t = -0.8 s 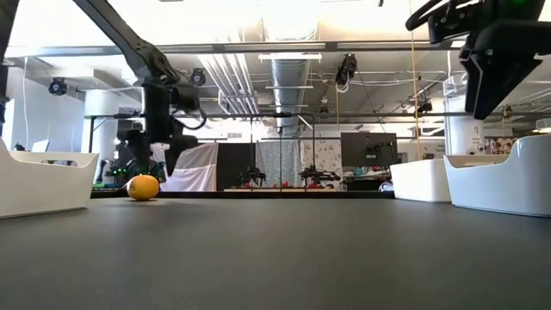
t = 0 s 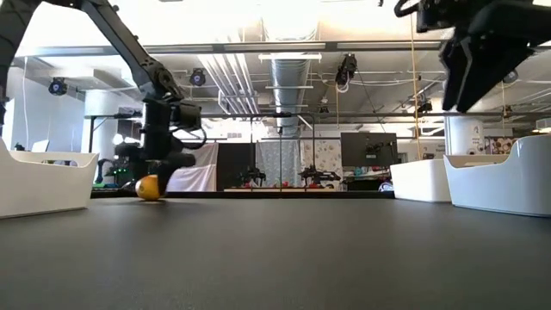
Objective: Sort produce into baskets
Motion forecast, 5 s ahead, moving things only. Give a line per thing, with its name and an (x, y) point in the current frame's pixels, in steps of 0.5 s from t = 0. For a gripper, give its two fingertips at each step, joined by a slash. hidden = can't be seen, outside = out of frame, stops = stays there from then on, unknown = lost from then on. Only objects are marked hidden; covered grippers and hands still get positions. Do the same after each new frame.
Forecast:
orange fruit: (150, 188) (251, 165) (292, 189) (294, 189) (313, 177) (378, 134) (479, 127) (528, 157) stops
left gripper: (161, 195)/(139, 188) (261, 171)/(241, 170) (295, 193)/(275, 188) (244, 170)/(236, 174) (191, 106)/(199, 124) (155, 53)/(175, 81) (142, 37)/(167, 65) (129, 21)/(158, 54) (110, 0)/(147, 37) (88, 0)/(133, 22) (85, 0)/(129, 22)
right gripper: (462, 112)/(446, 109) (405, 102)/(385, 106) (343, 126)/(347, 125) (281, 172)/(283, 171) (303, 186)/(312, 177) (371, 158)/(380, 148) (469, 143)/(477, 137) (490, 141)/(492, 137) (423, 92)/(418, 87) (372, 72)/(378, 66) outside

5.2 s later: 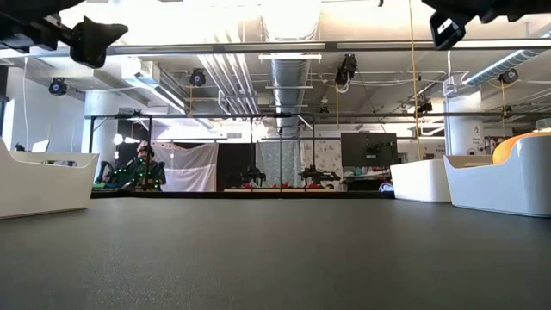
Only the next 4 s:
left gripper: (86, 0)/(128, 28) (77, 13)/(128, 46) (86, 27)/(133, 57) (95, 42)/(138, 68) (98, 50)/(140, 74) (100, 49)/(140, 76) (101, 49)/(140, 77) (100, 45)/(140, 74) (100, 44)/(140, 73)
right gripper: outside outside outside (493, 45)/(461, 65) (473, 26)/(457, 86) (452, 61)/(456, 103) (440, 73)/(457, 107) stops

